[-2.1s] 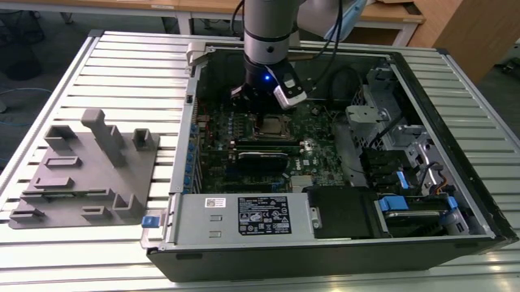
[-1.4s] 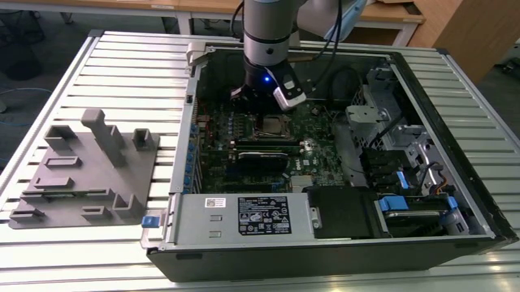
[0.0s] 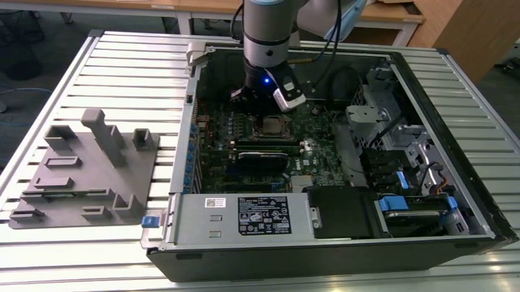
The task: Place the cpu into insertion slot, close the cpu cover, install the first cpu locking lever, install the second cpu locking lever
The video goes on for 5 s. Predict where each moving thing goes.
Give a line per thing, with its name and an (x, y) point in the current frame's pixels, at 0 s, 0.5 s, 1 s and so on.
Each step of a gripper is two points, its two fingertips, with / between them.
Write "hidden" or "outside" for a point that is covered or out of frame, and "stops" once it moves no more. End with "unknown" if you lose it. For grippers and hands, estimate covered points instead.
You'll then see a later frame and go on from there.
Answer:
metal cpu locking lever: (253, 122) (253, 123) (253, 123) (253, 123) (253, 123) (252, 121) (252, 117) (251, 113) stops

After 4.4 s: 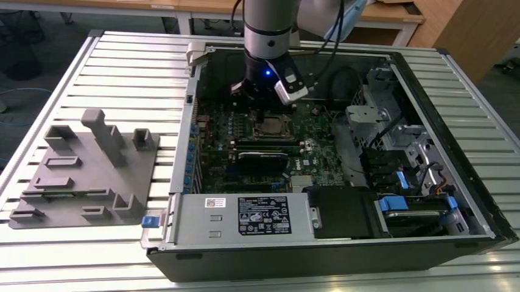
gripper: (261, 126)/(261, 126) (264, 126)/(264, 126) (269, 126)/(269, 126) (271, 126)/(271, 126) (272, 126)/(271, 126) (272, 126)/(272, 126) (272, 124)/(272, 124) (272, 122)/(272, 122) stops

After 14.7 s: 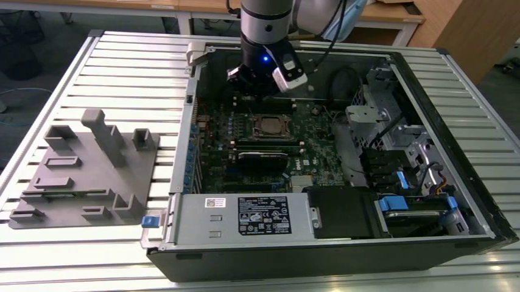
gripper: (259, 112)/(259, 112) (258, 112)/(258, 112) (258, 112)/(258, 112) (256, 113)/(256, 113) (253, 113)/(253, 113) (253, 113)/(252, 113) (253, 112)/(253, 112) (252, 109)/(252, 109) (248, 110)/(248, 110) (244, 110)/(244, 110) (240, 110)/(240, 110)

